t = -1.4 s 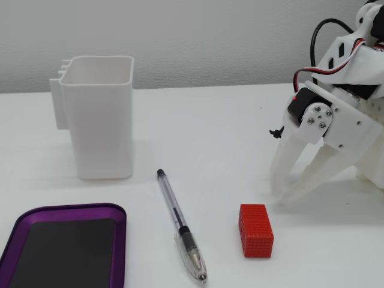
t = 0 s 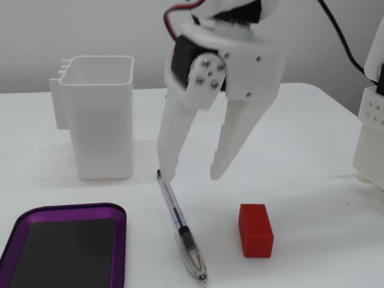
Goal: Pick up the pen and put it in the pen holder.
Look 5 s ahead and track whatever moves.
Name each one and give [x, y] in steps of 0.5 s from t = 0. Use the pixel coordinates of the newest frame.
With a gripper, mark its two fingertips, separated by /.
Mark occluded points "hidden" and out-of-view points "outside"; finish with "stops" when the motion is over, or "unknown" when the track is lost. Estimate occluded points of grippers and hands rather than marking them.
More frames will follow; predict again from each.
clear ballpoint pen: [182, 226] [182, 226] [182, 226] [194, 197] hidden hidden [90, 0] [61, 2] [67, 21] [78, 103] [78, 103]
white robot gripper: [166, 181]/[214, 179] [155, 219]/[206, 214] [160, 232]/[210, 226] [181, 200]/[208, 199] outside outside outside outside outside outside outside

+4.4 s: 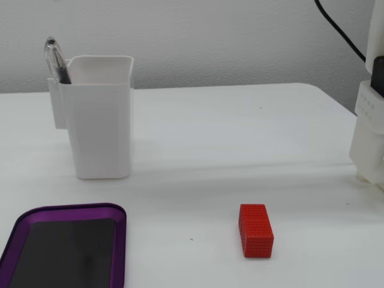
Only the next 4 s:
white robot gripper: outside outside outside [250, 134]/[259, 146] [263, 177]/[267, 184] [268, 188]/[271, 194] stops

